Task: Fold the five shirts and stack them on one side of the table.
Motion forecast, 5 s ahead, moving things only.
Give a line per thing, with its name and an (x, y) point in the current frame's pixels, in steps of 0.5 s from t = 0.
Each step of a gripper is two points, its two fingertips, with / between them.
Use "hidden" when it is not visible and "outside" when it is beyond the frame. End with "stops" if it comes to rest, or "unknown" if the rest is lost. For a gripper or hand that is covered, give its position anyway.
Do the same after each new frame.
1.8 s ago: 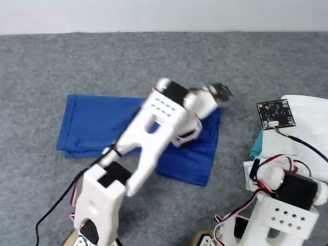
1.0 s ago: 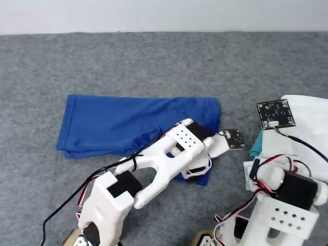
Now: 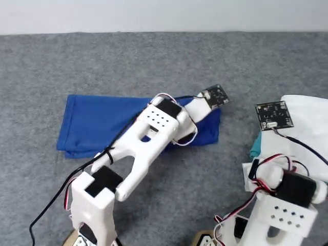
left gripper: (177, 134)/(179, 136) (167, 121)/(170, 124) (158, 110)/(160, 112) (160, 107)/(173, 116) (150, 125)/(162, 132) (146, 119)/(158, 125) (98, 132)/(111, 135) (107, 147)/(118, 151) (98, 147)/(109, 150) (84, 144)/(96, 144) (71, 141)/(83, 139)

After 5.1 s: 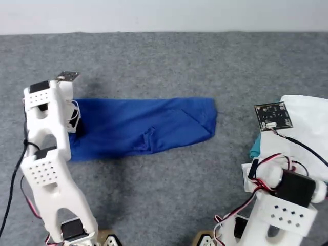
blue shirt: (135, 127) (143, 124) (157, 119) (171, 115) (172, 122) (172, 124) stops
left gripper: (69, 139)/(79, 137) (93, 119)/(99, 119) (137, 107)/(140, 108) (181, 111)/(184, 113) (184, 110)/(197, 120) (166, 129)/(176, 136) (179, 133)/(186, 137) (163, 124)/(168, 127) (140, 113)/(144, 114) (135, 98)/(139, 100) (113, 99)/(117, 100)
right gripper: (253, 173)/(258, 174) (253, 173)/(258, 174) (253, 173)/(258, 174) (253, 173)/(258, 174) (252, 175)/(256, 176) (252, 175)/(256, 176) (252, 175)/(256, 176) (253, 172)/(257, 173) (254, 168)/(259, 169) (254, 167)/(259, 168) (239, 163)/(244, 163)

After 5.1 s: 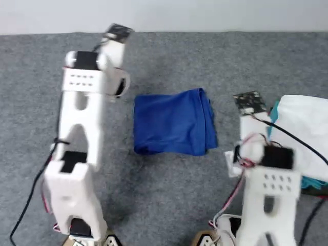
left gripper: (110, 99)/(114, 100) (95, 106)/(100, 106) (81, 112)/(85, 112) (67, 118)/(71, 118) stops
right gripper: (237, 162)/(242, 162) (221, 159)/(228, 158) (206, 155)/(215, 153) (190, 152)/(201, 149) (194, 141)/(206, 138) (198, 130)/(210, 127) (201, 120)/(213, 116) (198, 112)/(210, 107) (200, 105)/(211, 100) (200, 109)/(210, 106) (197, 108)/(208, 106)

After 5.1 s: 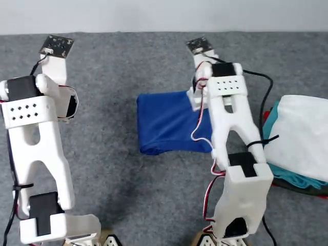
blue shirt: (179, 121) (179, 121) (179, 121) (179, 122) (182, 121) (189, 118) (195, 110) stops
left gripper: (67, 118)/(71, 118) (68, 127)/(73, 127) (69, 133)/(74, 133) stops
right gripper: (197, 108)/(208, 106) (194, 119)/(206, 117) (189, 123)/(204, 121) (188, 126)/(201, 124) (198, 128)/(204, 126) (209, 119)/(212, 116) (214, 109)/(216, 106) (214, 108)/(217, 104) (213, 106)/(224, 100) (202, 107)/(222, 109) (194, 110)/(213, 117)

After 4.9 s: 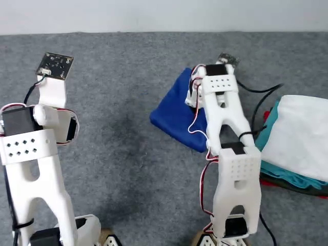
blue shirt: (195, 110) (195, 109) (208, 103) (252, 94) (287, 117) (303, 135) (307, 139) (310, 138) (309, 137) (307, 137) (306, 137)
right gripper: (194, 110)/(215, 117) (196, 112)/(206, 116) (209, 109)/(214, 110) (253, 99)/(258, 100) (297, 123)/(302, 125) (320, 134)/(324, 137) outside outside (319, 115)/(327, 122) (309, 113)/(320, 120) (290, 124)/(301, 129)

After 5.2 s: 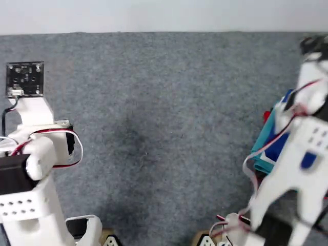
left gripper: (61, 136)/(66, 135) (63, 139)/(70, 137) (75, 149)/(81, 147) (84, 159)/(89, 158) (88, 165)/(93, 163) stops
right gripper: (282, 130)/(292, 134) (254, 162)/(261, 165) (236, 171)/(242, 171) (231, 177)/(236, 177) (234, 191)/(239, 192) (238, 193)/(243, 194) (241, 194)/(246, 196) stops

